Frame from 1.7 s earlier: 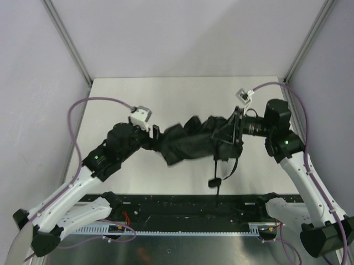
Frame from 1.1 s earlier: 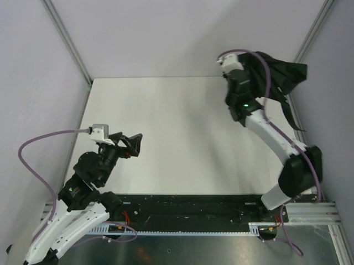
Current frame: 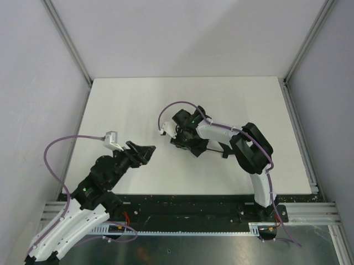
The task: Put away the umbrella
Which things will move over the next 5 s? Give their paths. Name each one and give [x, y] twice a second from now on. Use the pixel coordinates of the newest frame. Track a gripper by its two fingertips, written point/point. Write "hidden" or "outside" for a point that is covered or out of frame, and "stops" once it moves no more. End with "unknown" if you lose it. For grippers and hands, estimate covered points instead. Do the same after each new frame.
black folding umbrella: [195, 136] [193, 143] [191, 148] [191, 149] [191, 149] [191, 150] [190, 151] stops
robot's left gripper: [143, 148]/[154, 146] [155, 167]/[164, 154] [167, 163]/[174, 148] [176, 157]/[178, 147] [177, 154]/[178, 149] [175, 155]/[176, 151] [174, 155]/[175, 151] [173, 156]/[174, 152] stops
robot's right gripper: [185, 151]/[186, 145] [177, 158]/[179, 155] [177, 162]/[178, 160] [177, 161]/[178, 159] [177, 161]/[179, 158] [191, 145]/[205, 139] [216, 160]/[227, 162] [222, 145]/[222, 145] [206, 104]/[206, 104] [206, 107]/[211, 105] [219, 110]/[235, 107]

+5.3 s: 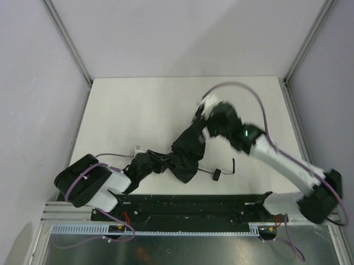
black folding umbrella: [188, 152] [188, 152] [184, 149] [177, 148] [175, 147] [176, 148] [176, 150] [176, 151] [176, 149] [175, 149] [174, 148]
robot's left gripper: [172, 160]/[173, 155] [173, 161]/[174, 156] [170, 157]/[171, 152] [156, 156]/[160, 141] [154, 161]/[158, 147] [160, 156]/[165, 145] [163, 155]/[165, 151] [163, 157]/[165, 153] [164, 159]/[166, 154] [161, 158]/[167, 144] [149, 160]/[155, 144]
robot's right gripper: [199, 130]/[216, 119] [181, 178]/[189, 160] [182, 161]/[183, 159] [172, 161]/[174, 158] [168, 162]/[170, 159] [169, 162]/[171, 159] [172, 164]/[175, 159] [172, 171]/[180, 155] [171, 164]/[175, 156] [170, 162]/[172, 158] [169, 162]/[171, 159]

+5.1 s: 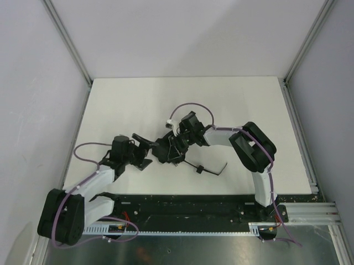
black folding umbrella: [174, 147] [176, 150] [177, 151] [177, 151] [176, 151] [175, 150] [173, 149] [174, 151] [176, 153] stops
robot's left gripper: [152, 160]/[158, 144] [162, 158]/[169, 144] [166, 152]/[167, 149] [165, 155]/[167, 150] [165, 158]/[167, 154] [163, 157]/[165, 152] [150, 153]/[157, 138] [157, 161]/[163, 146] [167, 157]/[169, 150] stops
robot's right gripper: [169, 160]/[171, 159] [171, 161]/[172, 160] [172, 162]/[174, 161] [172, 161]/[183, 150] [168, 169]/[176, 152] [171, 161]/[173, 157] [169, 160]/[172, 158] [169, 163]/[170, 161] [171, 162]/[173, 161] [168, 165]/[175, 159] [165, 167]/[174, 150]

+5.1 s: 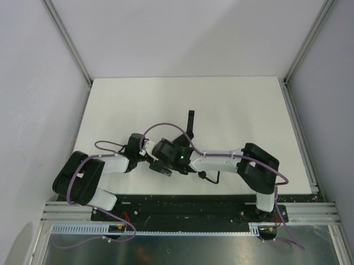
robot's left gripper: [168, 158]/[170, 152] [167, 157]/[169, 152] [153, 156]/[160, 141] [160, 158]/[167, 143] [168, 161]/[172, 151] [169, 159]/[172, 152] [166, 160]/[169, 153] [168, 160]/[171, 153] [165, 158]/[168, 152] [152, 157]/[160, 141] [153, 164]/[160, 147]
robot's right gripper: [165, 166]/[173, 150] [171, 158]/[174, 154] [169, 158]/[172, 155] [170, 161]/[172, 160] [173, 162]/[174, 162] [172, 163]/[174, 161] [170, 160]/[180, 147] [169, 170]/[176, 155] [172, 157]/[173, 156] [166, 157]/[167, 155] [165, 155]/[166, 154]

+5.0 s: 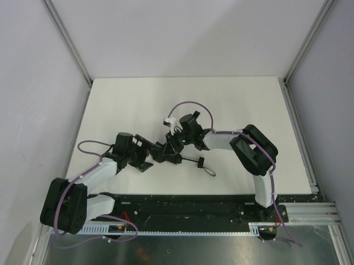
robot's left gripper: [153, 163]/[159, 147] [161, 161]/[167, 147] [166, 156]/[167, 153] [166, 157]/[168, 153] [163, 156]/[165, 152] [160, 159]/[169, 144] [161, 159]/[165, 153] [167, 158]/[169, 154] [169, 160]/[171, 155] [168, 159]/[170, 155] [162, 161]/[171, 147]
robot's right gripper: [165, 155]/[166, 153] [165, 157]/[166, 156] [168, 157]/[170, 155] [169, 169]/[178, 159] [173, 160]/[174, 159] [169, 159]/[170, 158] [167, 161]/[168, 160] [167, 168]/[176, 159] [169, 163]/[179, 150] [171, 161]/[174, 157] [171, 160]/[175, 156]

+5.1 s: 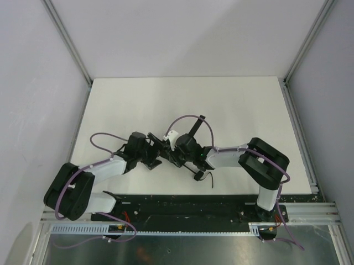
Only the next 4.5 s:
robot's left gripper: [161, 161]/[170, 147] [164, 161]/[172, 149] [173, 154]/[174, 152] [176, 153]/[176, 153] [175, 154]/[175, 153] [167, 157]/[172, 148] [165, 157]/[172, 144] [166, 156]/[169, 152] [159, 159]/[166, 146] [161, 158]/[169, 145]
robot's right gripper: [171, 160]/[175, 156] [174, 161]/[176, 158] [176, 161]/[178, 159] [174, 164]/[185, 152] [175, 159]/[182, 152] [175, 153]/[176, 152] [169, 154]/[170, 153] [165, 163]/[174, 154] [166, 160]/[170, 156] [170, 161]/[173, 159]

